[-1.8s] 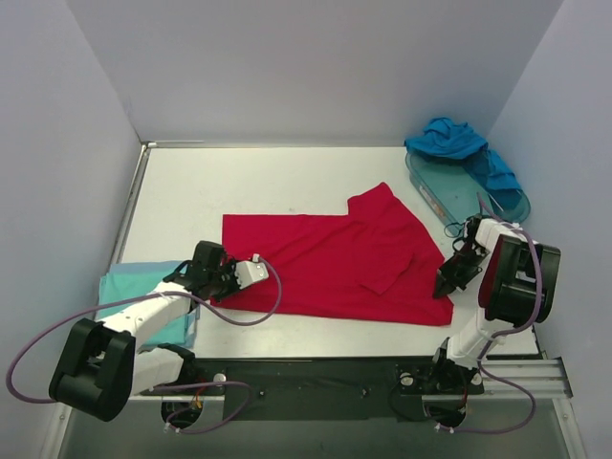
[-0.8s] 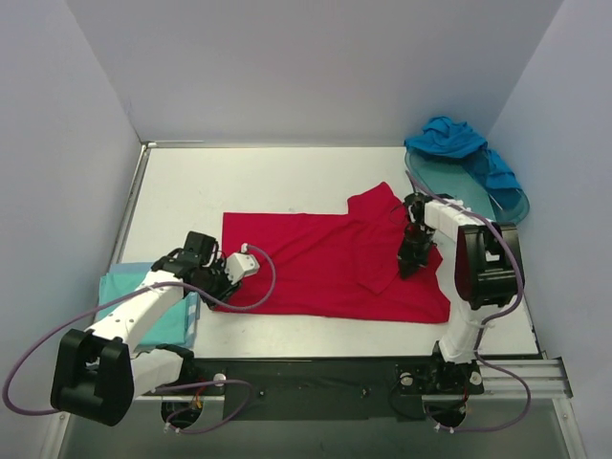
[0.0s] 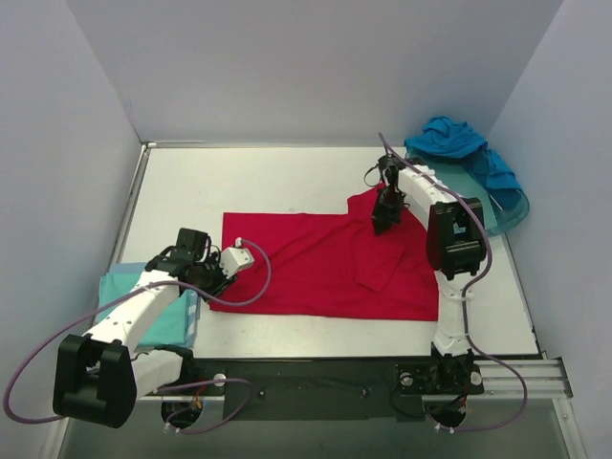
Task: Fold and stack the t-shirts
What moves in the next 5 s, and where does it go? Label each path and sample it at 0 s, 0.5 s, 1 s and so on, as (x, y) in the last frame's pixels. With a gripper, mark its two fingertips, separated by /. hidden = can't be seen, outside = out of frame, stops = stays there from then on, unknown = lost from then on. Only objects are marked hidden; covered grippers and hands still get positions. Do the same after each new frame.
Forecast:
red t-shirt: (337, 262) (337, 262) (337, 262) (337, 262) (337, 262) (337, 262) (337, 262) (337, 262) (330, 261) (318, 267) (320, 279)
robot's left gripper: (218, 283)/(223, 293) (218, 282)/(223, 291) (218, 282)/(223, 291) (218, 282)/(222, 292) (221, 246)/(231, 255) (218, 213)/(232, 217) (220, 209)/(233, 212) (226, 218)/(230, 220) (223, 210)/(223, 210) (214, 225)/(214, 225) (209, 248)/(214, 267)
robot's right gripper: (376, 233)/(379, 234) (403, 264)/(406, 264) (396, 259)/(399, 260) (380, 247)/(383, 247) (384, 196)/(397, 198) (381, 193)/(400, 194) (378, 182)/(395, 185) (385, 194)/(389, 195) (388, 198)/(391, 199) (404, 239)/(407, 240) (402, 278)/(405, 279)

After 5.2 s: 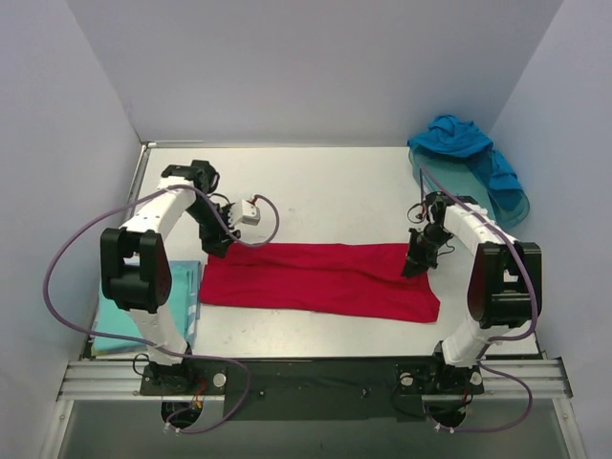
robot's left gripper: (224, 241)/(225, 257) (230, 247)/(228, 256) (222, 252)/(220, 263) (223, 249)/(222, 256) (218, 260)/(218, 260) (221, 226)/(221, 226) (219, 245)/(219, 245) (213, 255)/(213, 256) (218, 249)/(218, 252) (229, 250)/(229, 250) (226, 264)/(226, 264)
robot's right gripper: (401, 277)/(404, 278) (401, 276)/(404, 278) (400, 277)/(403, 278) (400, 278)/(403, 279) (401, 276)/(404, 277) (411, 250)/(414, 251) (410, 284)/(413, 286) (407, 291)/(410, 292) (403, 261)/(414, 265) (338, 259)/(340, 259) (336, 281)/(339, 281)

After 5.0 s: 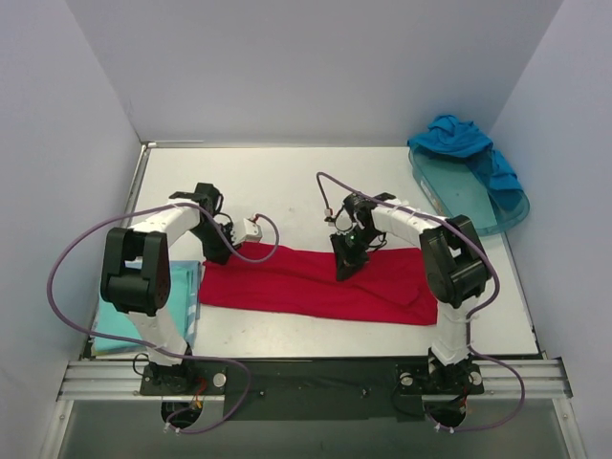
red t-shirt: (320, 283) (320, 284) (320, 281) (320, 278) (319, 271) (318, 264) (306, 262) (302, 262) (301, 262) (302, 255) (311, 239)
robot's left gripper: (226, 264)/(226, 264) (219, 273)/(219, 274) (228, 244)/(228, 246) (221, 254)/(222, 256) (228, 253)/(229, 255) (224, 258)/(225, 260) (221, 293)/(222, 296) (228, 287)/(229, 290) (224, 284)/(226, 287) (225, 289)/(226, 292) (234, 274)/(235, 282)
robot's right gripper: (336, 281)/(339, 281) (338, 283)/(341, 283) (373, 260)/(376, 260) (399, 259)/(402, 260) (384, 203)/(388, 203) (415, 248)/(418, 248) (378, 209)/(381, 210) (369, 183)/(372, 185) (378, 204)/(388, 212) (368, 194)/(370, 196) (350, 168)/(358, 179)

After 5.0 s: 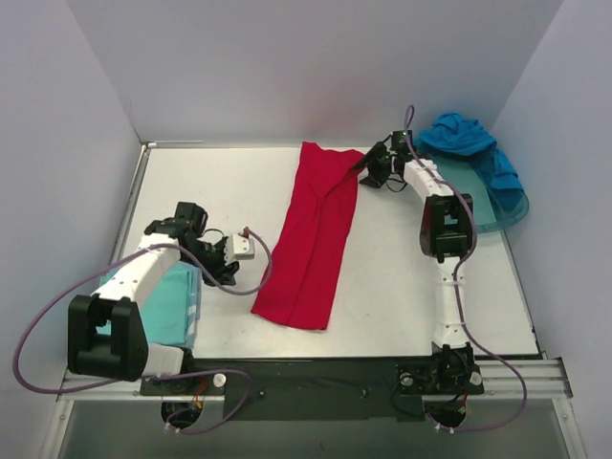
red t-shirt: (312, 238) (312, 238) (312, 238) (317, 242) (321, 246) (324, 247) (327, 229) (327, 218) stops
robot's left gripper: (236, 272)/(237, 283) (259, 309)/(252, 322) (260, 313)/(255, 324) (262, 319)/(254, 333) (282, 322)/(271, 338) (279, 330)/(279, 330) (293, 267)/(293, 267) (295, 225)/(295, 225) (295, 218)/(295, 218) (285, 201)/(285, 201) (304, 221)/(304, 222)
robot's right gripper: (350, 169)/(359, 180) (345, 212)/(362, 219) (327, 318)/(347, 321) (327, 331)/(330, 332) (345, 338)/(348, 339) (348, 343)/(352, 344) (351, 273)/(354, 274) (355, 234)/(358, 236) (357, 221)/(366, 228) (372, 210)/(376, 213) (352, 224)/(354, 225)

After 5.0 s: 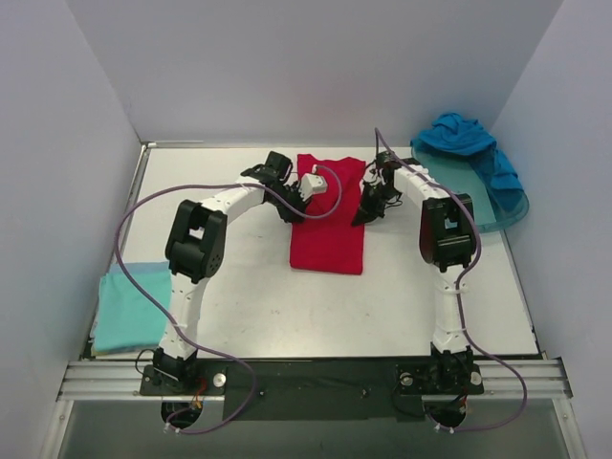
red t-shirt: (329, 215) (326, 210) (326, 209) (326, 209) (322, 229) (311, 254) (301, 275) (304, 270) (307, 264) (311, 259) (312, 254)
robot's left gripper: (303, 220)/(303, 221) (293, 203)/(294, 206) (290, 250)/(285, 267) (292, 249)/(290, 259) (287, 273)/(287, 273) (268, 317)/(268, 317) (267, 254)/(267, 254) (269, 231)/(271, 235) (266, 206)/(268, 208) (280, 227)/(283, 229) (272, 209)/(284, 214)
robot's right gripper: (352, 223)/(355, 225) (357, 220)/(369, 226) (346, 268)/(364, 278) (344, 264)/(349, 267) (349, 288)/(351, 290) (347, 330)/(350, 331) (338, 250)/(341, 251) (338, 233)/(341, 235) (354, 216)/(361, 219) (337, 233)/(340, 235) (342, 221)/(354, 227)

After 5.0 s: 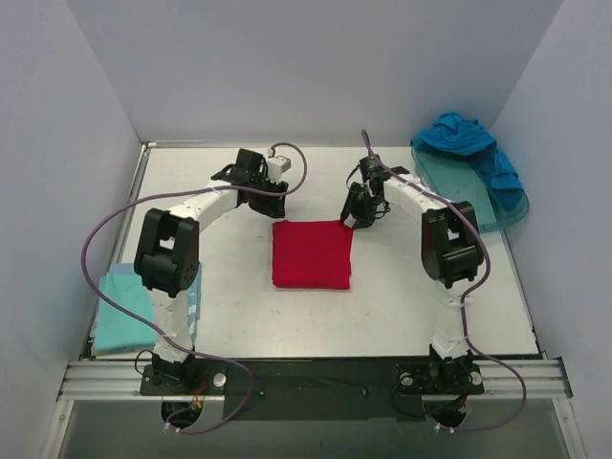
red t-shirt: (312, 254) (312, 254) (312, 255) (292, 263) (235, 287) (183, 301) (151, 303) (149, 303) (146, 303) (141, 303) (138, 305)
robot's left gripper: (272, 210)/(284, 215) (260, 250)/(282, 249) (285, 254)/(295, 251) (279, 255)/(279, 255) (219, 275)/(219, 275) (152, 283)/(152, 283) (126, 284)/(126, 284) (118, 288)/(118, 288) (81, 271)/(107, 288) (165, 278)/(186, 296) (180, 282)/(187, 287)
robot's right gripper: (341, 222)/(353, 227) (339, 251)/(356, 257) (336, 254)/(346, 259) (351, 251)/(367, 260) (362, 253)/(380, 260) (363, 252)/(381, 259) (365, 253)/(384, 259) (371, 253)/(390, 259) (371, 253)/(390, 259) (373, 268)/(391, 274) (374, 270)/(393, 276)

